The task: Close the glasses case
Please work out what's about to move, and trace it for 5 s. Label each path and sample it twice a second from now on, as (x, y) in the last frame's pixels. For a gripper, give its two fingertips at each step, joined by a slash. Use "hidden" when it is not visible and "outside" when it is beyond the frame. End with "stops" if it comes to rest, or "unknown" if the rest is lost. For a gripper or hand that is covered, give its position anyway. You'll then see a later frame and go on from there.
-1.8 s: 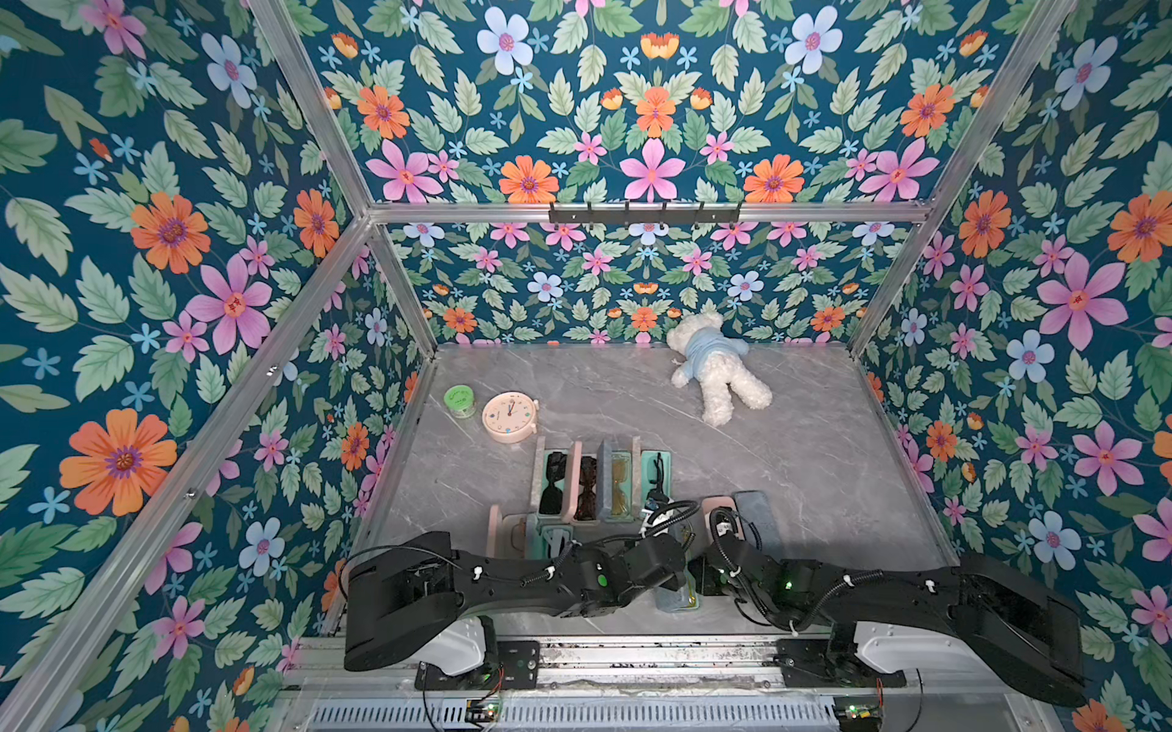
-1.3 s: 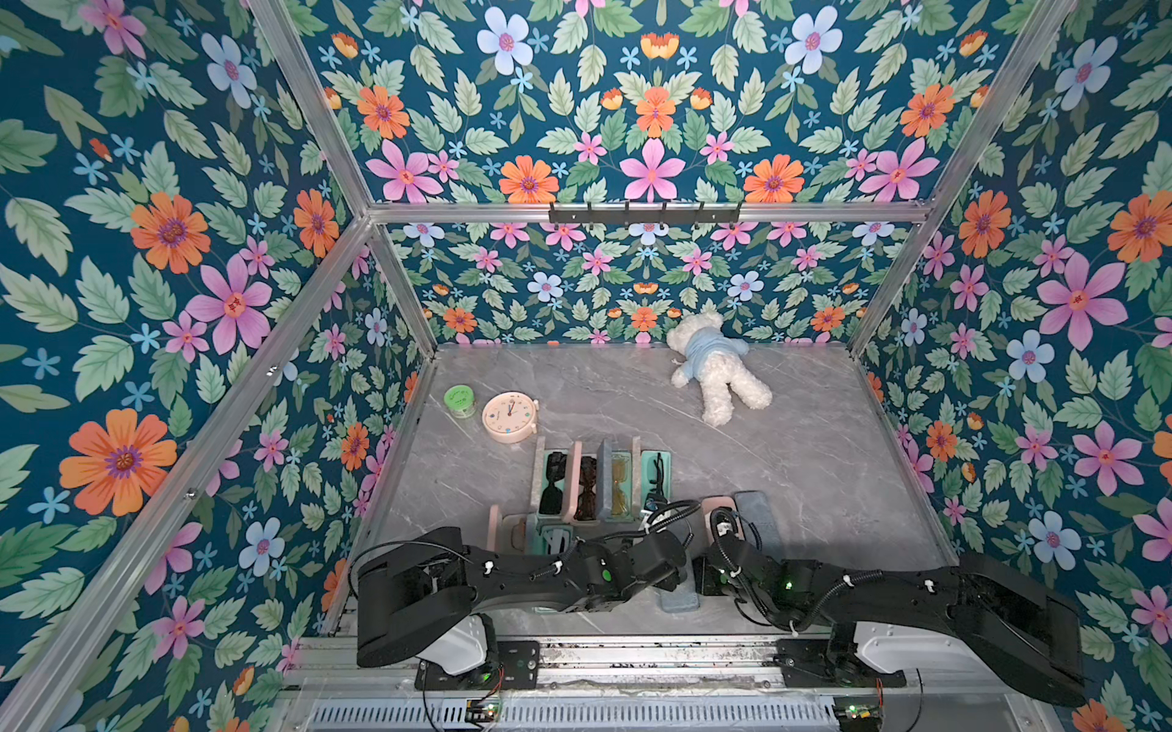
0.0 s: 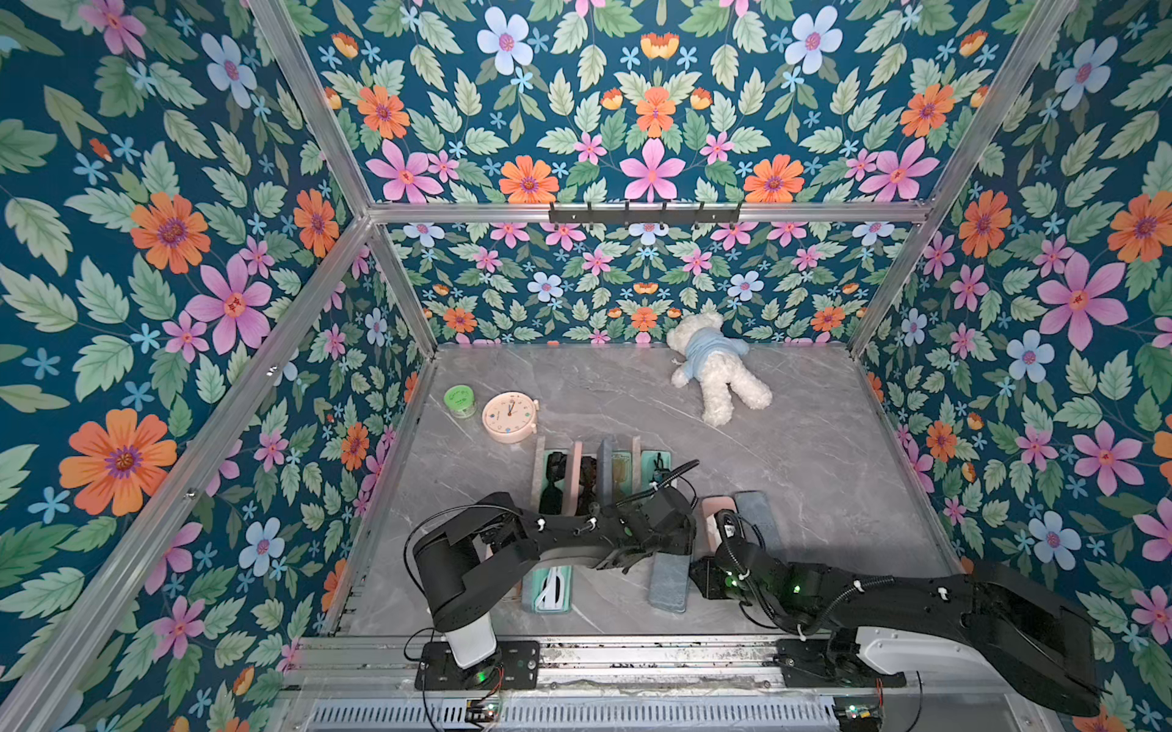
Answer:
blue-grey glasses case: (670, 569) (668, 567) (659, 569) (660, 569) (676, 565) (699, 551) (712, 533) stops
pink glasses case: (723, 536) (723, 536) (723, 536) (723, 536) (726, 534) (736, 529) (749, 523) stops
blue-grey glasses case: (760, 531) (760, 531) (760, 531) (760, 531) (762, 530) (771, 529) (786, 529) stops
left gripper: (692, 527)/(689, 553) (694, 527)/(689, 554) (681, 527)/(678, 553) (659, 554)/(655, 585) (666, 565)/(662, 598) (692, 549)/(688, 581) (687, 524)/(682, 556) (640, 521)/(633, 557) (586, 529)/(580, 564) (559, 551)/(555, 584) (565, 549)/(562, 581)
right gripper: (698, 597)/(690, 567) (731, 582)/(712, 551) (729, 593)/(707, 567) (723, 589)/(701, 563) (727, 586)/(705, 560) (733, 586)/(711, 560) (731, 581)/(708, 557) (692, 574)/(670, 554) (621, 582)/(603, 565) (580, 587)/(573, 560) (594, 589)/(586, 560)

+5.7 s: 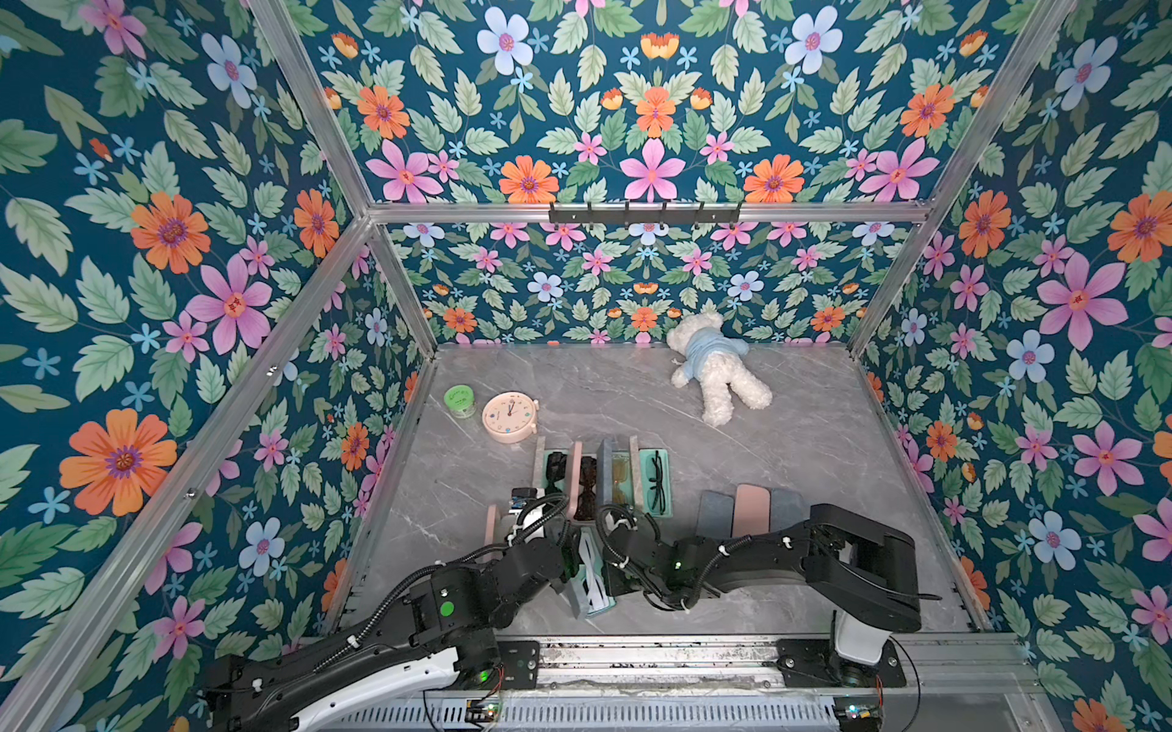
blue-grey case with white glasses: (586, 571) (625, 566) (641, 567) (645, 568) stops
left gripper: (575, 545)/(571, 578) (602, 546)/(598, 581) (616, 547)/(613, 583) (624, 550)/(619, 586) (629, 552)/(623, 587) (632, 551)/(626, 586) (635, 550)/(629, 585) (638, 549)/(633, 584) (642, 549)/(637, 584) (647, 549)/(642, 584) (652, 553)/(646, 587)
right gripper: (613, 591)/(604, 560) (649, 596)/(641, 561) (664, 600)/(656, 565) (668, 601)/(660, 566) (670, 602)/(663, 568) stops

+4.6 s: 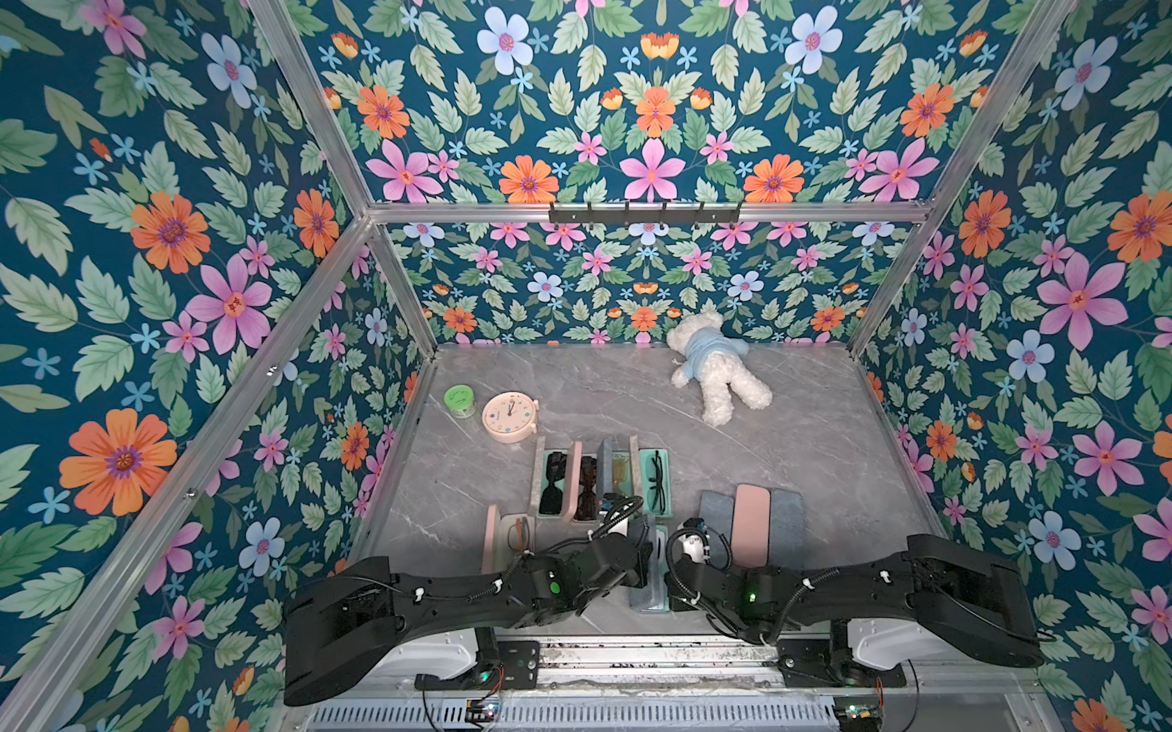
blue-grey case with white glasses: (650, 569) (651, 569) (652, 569) (656, 569) (652, 569) (648, 571) (639, 571) (643, 565) (674, 551) (684, 530) (698, 540)
left gripper: (648, 549)/(643, 584) (653, 554)/(647, 587) (657, 558)/(652, 591) (667, 551)/(661, 582) (676, 544)/(668, 573) (667, 551)/(659, 584) (668, 545)/(661, 578) (674, 540)/(663, 573) (701, 531)/(692, 560) (719, 503)/(708, 533) (727, 518)/(720, 547)
right gripper: (672, 608)/(667, 571) (674, 608)/(668, 572) (676, 609)/(670, 573) (678, 609)/(672, 575) (676, 609)/(670, 575) (670, 609)/(667, 575) (668, 611)/(659, 578) (723, 586)/(700, 549) (747, 595)/(723, 562) (749, 596)/(725, 564) (755, 586)/(733, 554)

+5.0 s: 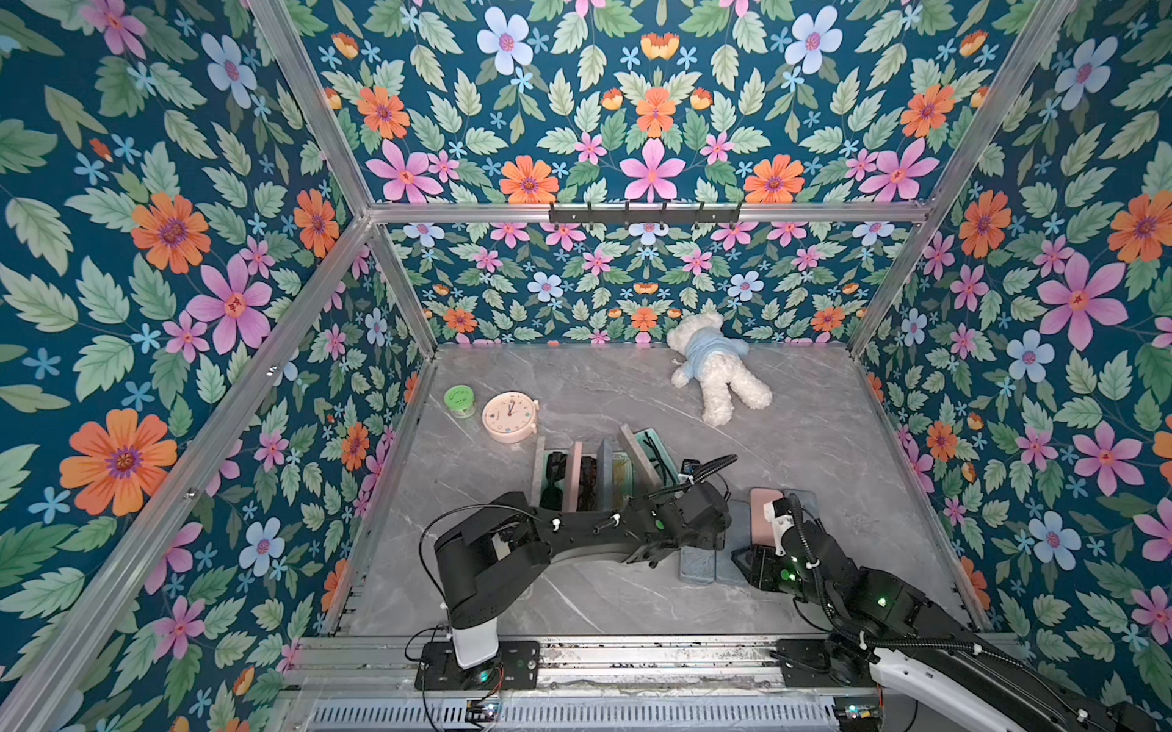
pink case with clear glasses: (505, 553) (505, 553) (505, 553) (505, 553) (505, 553) (505, 553) (505, 553) (517, 552) (564, 551) (606, 545) (621, 544)
pink case with brown sunglasses: (582, 483) (582, 483) (582, 483) (582, 483) (582, 483) (582, 483) (582, 483) (584, 482) (590, 476) (606, 478) (610, 479)
grey case with yellow glasses: (617, 483) (617, 483) (617, 483) (617, 483) (617, 483) (617, 483) (617, 483) (618, 482) (624, 474) (646, 461) (648, 459)
teal-lined case with black glasses: (652, 459) (652, 459) (652, 459) (652, 459) (652, 459) (652, 459) (652, 459) (652, 459) (654, 457) (670, 436) (670, 436)
left gripper: (727, 518)/(720, 547) (694, 511)/(689, 542) (637, 523)/(629, 554) (616, 528)/(604, 558) (596, 533)/(579, 562) (589, 530)/(570, 561) (593, 525)/(573, 557) (597, 536)/(580, 565) (635, 544)/(630, 569) (672, 538)/(663, 564) (681, 538)/(672, 564)
right gripper: (755, 586)/(733, 554) (732, 577)/(708, 551) (704, 585)/(676, 558) (701, 594)/(671, 564) (699, 602)/(667, 569) (707, 607)/(674, 573) (720, 609)/(687, 574) (720, 608)/(688, 571) (723, 600)/(694, 564) (736, 600)/(705, 564) (736, 604)/(707, 567)

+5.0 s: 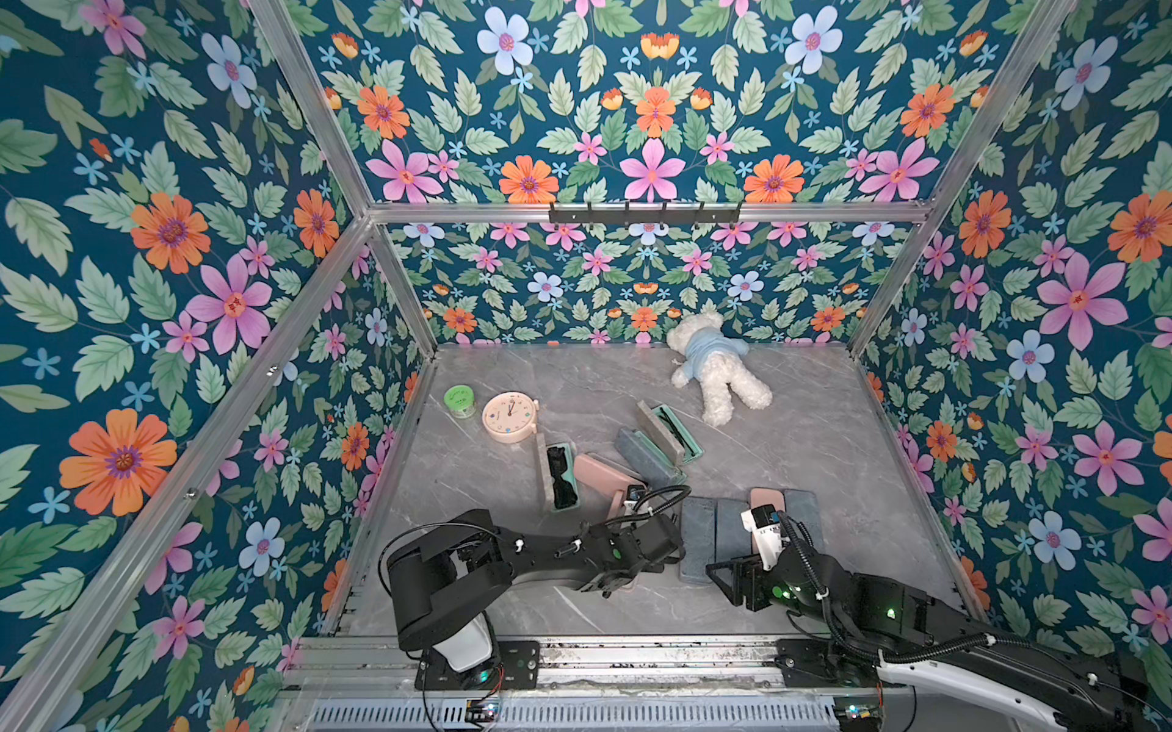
left gripper: (681, 538)/(672, 564) (680, 536)/(672, 561) (665, 538)/(658, 566) (624, 550)/(616, 584) (611, 561)/(605, 596) (617, 552)/(611, 586) (625, 552)/(618, 586) (639, 554)/(630, 589) (630, 547)/(624, 582) (639, 547)/(633, 579) (650, 547)/(644, 578)
right gripper: (736, 604)/(707, 567) (730, 603)/(700, 567) (713, 603)/(684, 570) (676, 606)/(649, 578) (650, 597)/(634, 566) (653, 591)/(642, 560) (658, 587)/(647, 556) stops

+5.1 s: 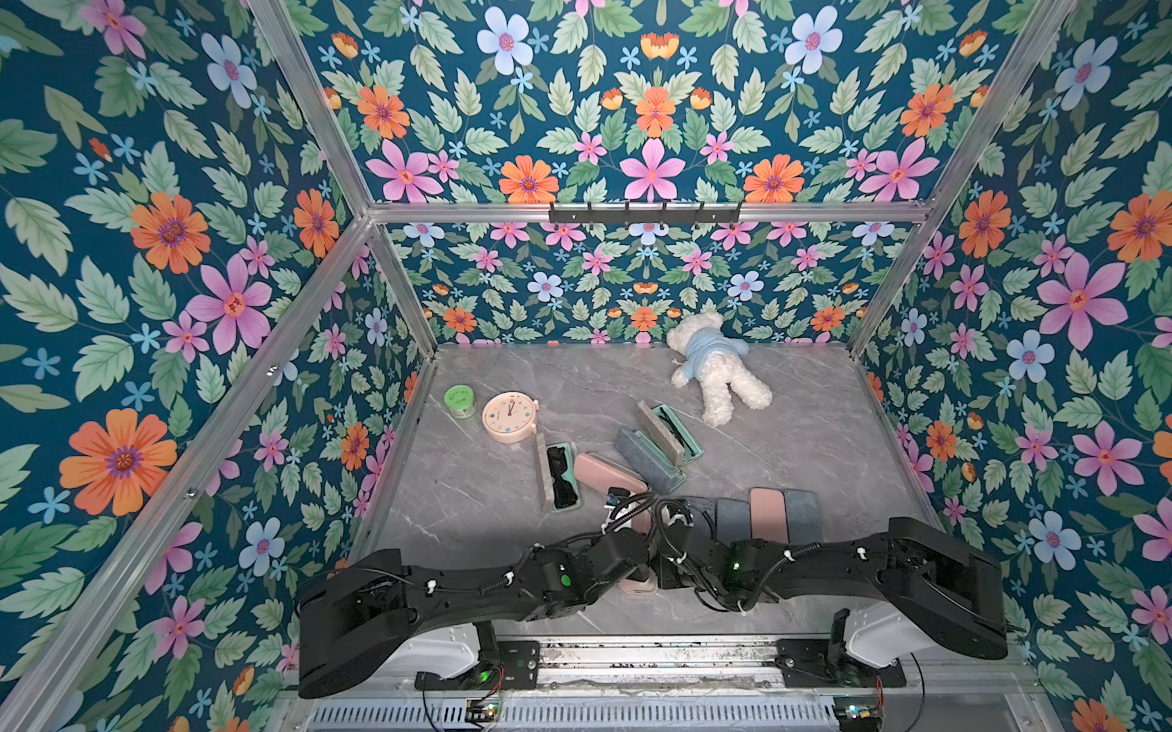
green-lined case with black sunglasses: (559, 474) (559, 474) (559, 474) (559, 474) (559, 474) (559, 474) (559, 474) (557, 475) (555, 477) (554, 486) (553, 498)
left gripper: (652, 547)/(646, 578) (650, 551)/(645, 582) (651, 544)/(646, 575) (663, 539)/(657, 569) (681, 534)/(676, 564) (667, 516)/(659, 549) (580, 468)/(582, 500) (572, 468)/(572, 500) (564, 468)/(561, 501) (560, 478)/(555, 511) (559, 492)/(553, 525)
right gripper: (661, 586)/(652, 554) (663, 584)/(656, 553) (676, 580)/(662, 550) (705, 575)/(686, 543) (731, 578)/(710, 547) (716, 565)/(696, 538) (674, 554)/(648, 534) (669, 559)/(641, 539) (663, 564)/(635, 544) stops

